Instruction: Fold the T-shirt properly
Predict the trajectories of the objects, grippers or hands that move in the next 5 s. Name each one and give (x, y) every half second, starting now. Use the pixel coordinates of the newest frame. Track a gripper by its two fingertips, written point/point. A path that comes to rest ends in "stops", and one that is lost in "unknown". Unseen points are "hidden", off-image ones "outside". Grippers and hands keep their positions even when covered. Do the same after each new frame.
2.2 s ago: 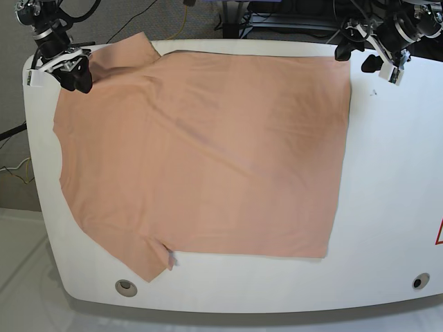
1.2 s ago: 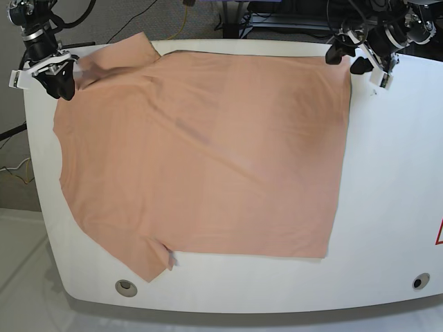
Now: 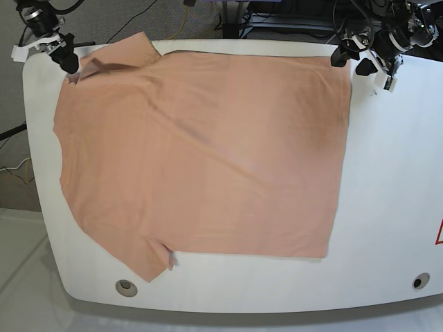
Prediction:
robot's left gripper: (357, 74)/(335, 66) (350, 71)/(329, 62) (351, 72)/(329, 64) (352, 77)/(329, 70) (351, 78)/(329, 71) (351, 78)/(329, 71) (342, 72)/(339, 71) (344, 73)/(341, 72) (339, 73)/(339, 73) (340, 74)/(339, 74) (340, 85)/(340, 84)
robot's right gripper: (71, 73)/(63, 67) (80, 68)/(69, 62) (93, 66)/(81, 61) (95, 62)/(84, 55) (106, 59)/(94, 53) (125, 60)/(120, 59) (110, 58)/(110, 58) (107, 57)/(107, 57) (109, 63)/(108, 63) stops

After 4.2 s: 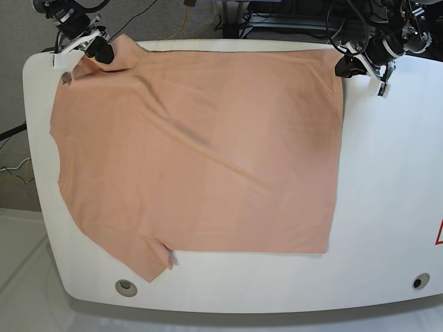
peach T-shirt: (195, 151) (195, 152) (195, 153) (194, 157) (193, 162) (194, 168) stops
robot's left gripper: (340, 76)/(339, 75) (341, 75)/(339, 75) (341, 96)/(341, 96) (351, 122)/(351, 122) (350, 127)/(350, 127) (352, 135)/(352, 135) (358, 134)/(355, 133) (352, 138)/(352, 138) (355, 136)/(352, 135) (358, 134)/(355, 134) (343, 134)/(340, 133)
robot's right gripper: (109, 62)/(108, 62) (108, 64)/(107, 64) (106, 69)/(106, 69) (103, 91)/(103, 91) (100, 91)/(100, 91) (89, 111)/(89, 111) (96, 125)/(95, 125) (104, 135)/(104, 135) (95, 134)/(91, 134) (121, 141)/(119, 141) (126, 144)/(111, 146)

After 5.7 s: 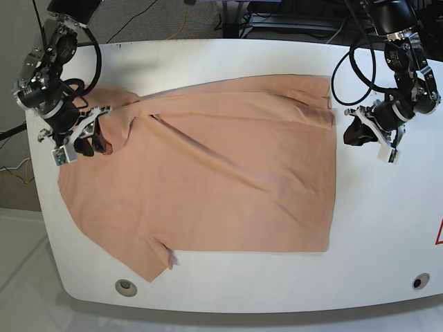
robot's left gripper: (351, 144)/(348, 143) (345, 137)/(342, 136) (338, 127)/(334, 126) (342, 137)/(331, 133) (352, 117)/(338, 113) (345, 110)/(325, 106) (342, 111)/(322, 107) (329, 111)/(309, 106) (331, 111)/(311, 107) (317, 111)/(297, 106) (315, 112)/(296, 107)
robot's right gripper: (104, 150)/(94, 153) (120, 117)/(101, 123) (133, 113)/(114, 117) (129, 116)/(109, 121) stops

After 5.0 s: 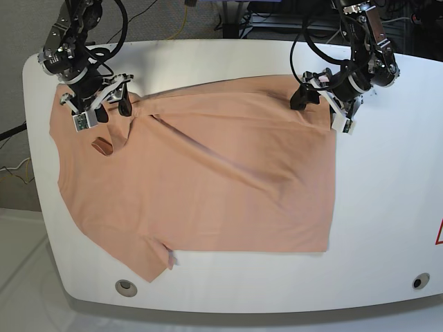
peach T-shirt: (195, 170) (195, 169) (195, 169) (194, 170) (193, 171) (192, 174) (191, 177) (193, 179) (194, 181) (195, 182) (197, 184)
robot's left gripper: (315, 112)/(296, 107) (307, 106)/(306, 106) (311, 110)/(310, 109) (311, 111)/(310, 111) (312, 128)/(311, 128) (313, 146)/(313, 146) (317, 162)/(316, 162) (322, 175)/(321, 175) (327, 180)/(326, 180) (331, 185)/(330, 185) (340, 180)/(339, 180)
robot's right gripper: (129, 115)/(109, 120) (129, 115)/(109, 120) (129, 115)/(109, 120) (129, 115)/(109, 120) (129, 115)/(109, 120) (129, 117)/(109, 122) (128, 121)/(108, 126) (128, 123)/(108, 128) (117, 128)/(97, 133) (108, 132)/(88, 135) (108, 129)/(87, 132)

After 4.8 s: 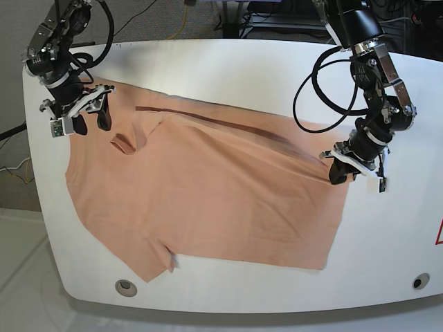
robot's left gripper: (337, 183)/(336, 183) (346, 174)/(345, 174) (358, 169)/(343, 174) (370, 168)/(345, 176) (376, 170)/(350, 176) (381, 162)/(354, 167) (372, 146)/(347, 151) (363, 153)/(338, 156) (352, 155)/(339, 157) (342, 154)/(341, 154) (342, 154)/(341, 154)
robot's right gripper: (108, 129)/(88, 133) (108, 129)/(88, 132) (108, 128)/(88, 131) (109, 124)/(88, 128) (108, 124)/(88, 128) (109, 124)/(89, 128) (109, 124)/(89, 128) (109, 124)/(89, 128) (109, 124)/(89, 127) (107, 123)/(87, 126) (102, 112)/(70, 113)

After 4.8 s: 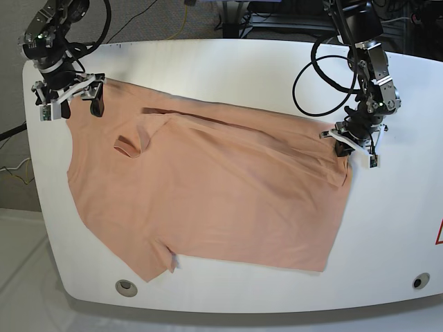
peach T-shirt: (198, 184) (197, 184) (197, 183) (197, 183) (197, 183) (198, 181) (201, 179) (203, 178) (204, 177) (202, 171) (202, 161)
robot's left gripper: (342, 154)/(341, 154) (342, 153)/(341, 153) (341, 151)/(340, 151) (341, 150)/(340, 150) (341, 150)/(340, 150) (341, 145)/(341, 145) (343, 141)/(342, 141) (341, 138)/(341, 138) (340, 133)/(339, 133) (340, 125)/(339, 125) (342, 110)/(341, 110)
robot's right gripper: (99, 117)/(74, 118) (94, 102)/(65, 100) (87, 101)/(61, 95) (90, 99)/(66, 91) (90, 101)/(67, 93) (96, 102)/(78, 98) (106, 107)/(90, 103) (98, 104)/(95, 103) (96, 106)/(93, 106) (87, 101)/(84, 101) (80, 93)/(77, 92)

